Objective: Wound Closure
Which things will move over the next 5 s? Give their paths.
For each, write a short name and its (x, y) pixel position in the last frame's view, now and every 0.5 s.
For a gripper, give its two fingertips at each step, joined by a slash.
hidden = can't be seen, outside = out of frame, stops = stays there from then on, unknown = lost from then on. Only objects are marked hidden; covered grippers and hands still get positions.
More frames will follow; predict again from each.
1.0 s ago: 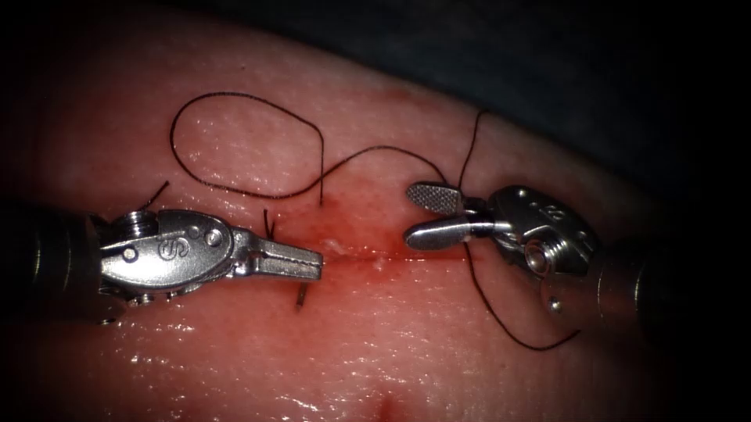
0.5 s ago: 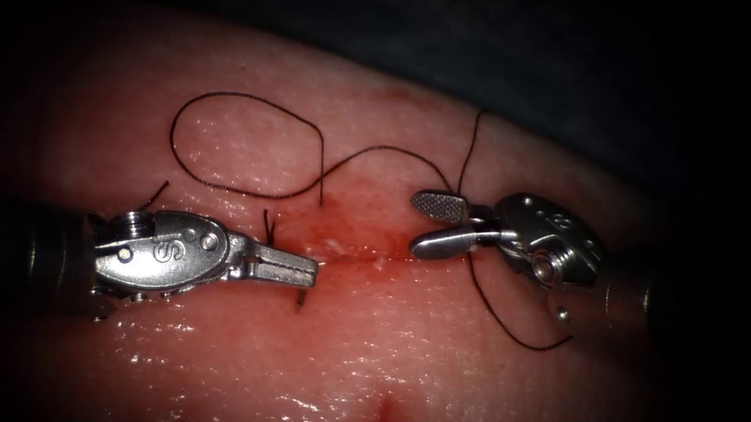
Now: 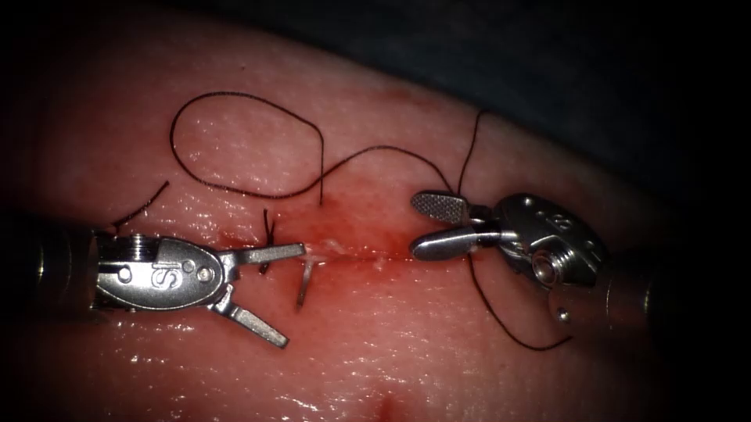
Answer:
curved metal suture needle: (309, 265) (309, 265) (309, 266) (309, 272) (306, 280) (293, 311) (297, 249) hidden hidden hidden (238, 122)
black suture thread: (345, 188) (345, 188) (346, 189) (350, 197) (354, 197) (379, 214) (394, 218) (383, 188) (369, 173) (361, 171) (349, 163)
left gripper: (304, 250)/(285, 342) (327, 274)/(314, 344) (327, 271)/(314, 337) (325, 288)/(318, 317) (327, 298)/(323, 314) (320, 340)/(312, 357) (322, 275)/(315, 309) (273, 82)/(269, 124) outside (227, 0)/(235, 28) (252, 173)/(257, 209)
right gripper: (412, 199)/(411, 247) (411, 199)/(411, 247) (410, 200)/(409, 249) (407, 200)/(406, 250) (405, 200)/(404, 250) (404, 201)/(403, 251) (404, 204)/(402, 253) (401, 225)/(400, 276) (399, 239)/(396, 290) (395, 244)/(392, 297) (393, 245)/(391, 298)

